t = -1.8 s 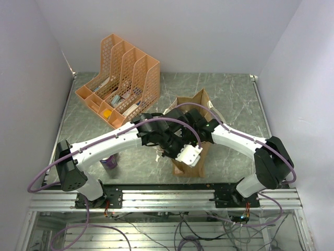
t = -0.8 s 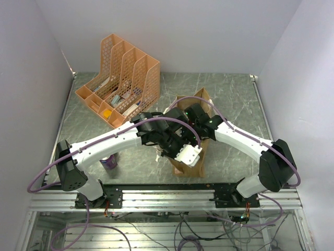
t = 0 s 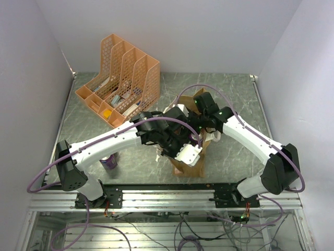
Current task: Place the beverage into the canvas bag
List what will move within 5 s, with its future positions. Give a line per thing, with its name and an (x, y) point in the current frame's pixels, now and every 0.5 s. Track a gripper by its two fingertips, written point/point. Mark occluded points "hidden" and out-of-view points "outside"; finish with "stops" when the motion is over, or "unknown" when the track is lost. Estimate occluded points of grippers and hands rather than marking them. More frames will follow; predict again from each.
red soda can: hidden (108, 146) (108, 146) (108, 146) (108, 146) (108, 146) (108, 146) (123, 133) (138, 120) (154, 106) (160, 102)
left gripper: (168, 155)/(164, 151) (169, 152)/(166, 147) (152, 130)/(157, 122) (124, 124)/(134, 108) (111, 137)/(122, 120) (103, 143)/(117, 141) (102, 145)/(114, 144) (117, 135)/(126, 129) (133, 124)/(138, 114) (148, 113)/(151, 99) (154, 109)/(156, 94)
right gripper: (181, 128)/(191, 135) (184, 114)/(194, 123) (173, 106)/(187, 114) (160, 104)/(176, 111) (157, 104)/(173, 111) (157, 104)/(174, 111) (158, 103)/(174, 111) (170, 108)/(186, 116) (183, 114)/(199, 122) (196, 120)/(211, 128) (201, 123)/(216, 131)

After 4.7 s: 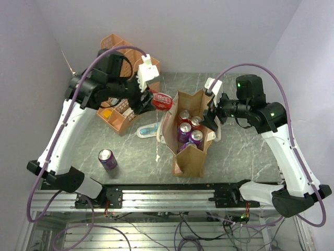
red soda can: (161, 101) (160, 102) (158, 104) (157, 105) (156, 106) (155, 108) (154, 109) (153, 111) (152, 112) (150, 113) (149, 115)
left gripper: (154, 109)/(156, 93) (153, 110)/(155, 95) (152, 111)/(155, 96) (151, 113)/(154, 98) (150, 114)/(154, 99) (149, 115)/(153, 101) (148, 116)/(152, 103) (147, 118)/(152, 104) (146, 119)/(151, 106) (145, 120)/(151, 108) (144, 121)/(150, 109)
right gripper: (201, 122)/(216, 131) (201, 123)/(216, 131) (200, 124)/(215, 132) (200, 124)/(214, 133) (199, 125)/(214, 133) (199, 126)/(213, 134) (198, 127)/(213, 134) (197, 127)/(212, 135) (197, 128)/(212, 136) stops

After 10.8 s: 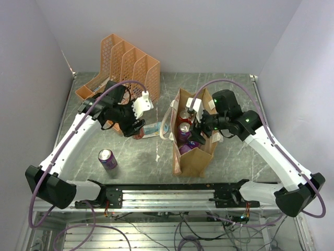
red soda can: (136, 131) (134, 143) (131, 156) stops
left gripper: (131, 136)/(143, 128) (129, 147)/(141, 141) (127, 158)/(140, 155) (126, 160)/(139, 157) (126, 160)/(139, 157) (126, 159)/(140, 156) (125, 157)/(141, 153) (129, 146)/(145, 139) (135, 129)/(150, 119) (131, 132)/(147, 120) (131, 132)/(146, 120)
right gripper: (189, 138)/(204, 144) (186, 141)/(199, 147) (183, 144)/(194, 151) (181, 146)/(192, 152) (179, 147)/(191, 152) (180, 146)/(192, 151) (182, 144)/(193, 151) (188, 138)/(200, 146) (194, 133)/(207, 142) (187, 144)/(198, 149) (188, 145)/(197, 152)

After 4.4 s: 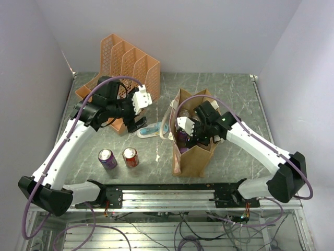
purple soda can: (187, 151) (187, 151) (187, 151) hidden hidden hidden hidden (184, 143) (183, 124) (184, 111) (190, 114)
left gripper: (131, 132)/(147, 120) (131, 132)/(146, 120) (130, 132)/(145, 120) (130, 132)/(144, 120) (130, 132)/(144, 120) (130, 132)/(144, 120) (130, 130)/(145, 118) (132, 128)/(146, 116) (137, 125)/(151, 114) (145, 122)/(160, 115) (151, 131)/(166, 130)
right gripper: (186, 144)/(198, 149) (188, 145)/(197, 152) (190, 146)/(196, 155) (189, 146)/(194, 156) (188, 146)/(193, 155) (187, 147)/(192, 155) (186, 147)/(192, 156) (185, 139)/(192, 151) (187, 120)/(196, 137) (188, 107)/(196, 124) (193, 108)/(200, 124)

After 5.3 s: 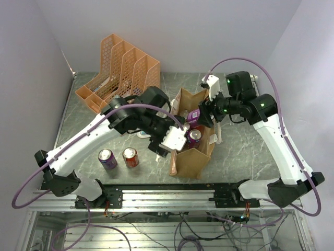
purple soda can: (196, 117) (192, 122) (195, 122) (196, 123) hidden hidden hidden hidden hidden hidden hidden
left gripper: (152, 150)/(166, 156) (164, 159)/(185, 163) (167, 162)/(181, 167) (169, 165)/(180, 169) (168, 163)/(176, 167) (167, 162)/(173, 166) (167, 162)/(172, 165) (166, 161)/(172, 164) (165, 159)/(170, 163) stops
right gripper: (199, 109)/(206, 125) (196, 114)/(203, 129) (198, 116)/(204, 132) (195, 121)/(203, 135) (188, 130)/(198, 140) (183, 134)/(193, 143) (180, 138)/(191, 146) (178, 140)/(188, 148) stops

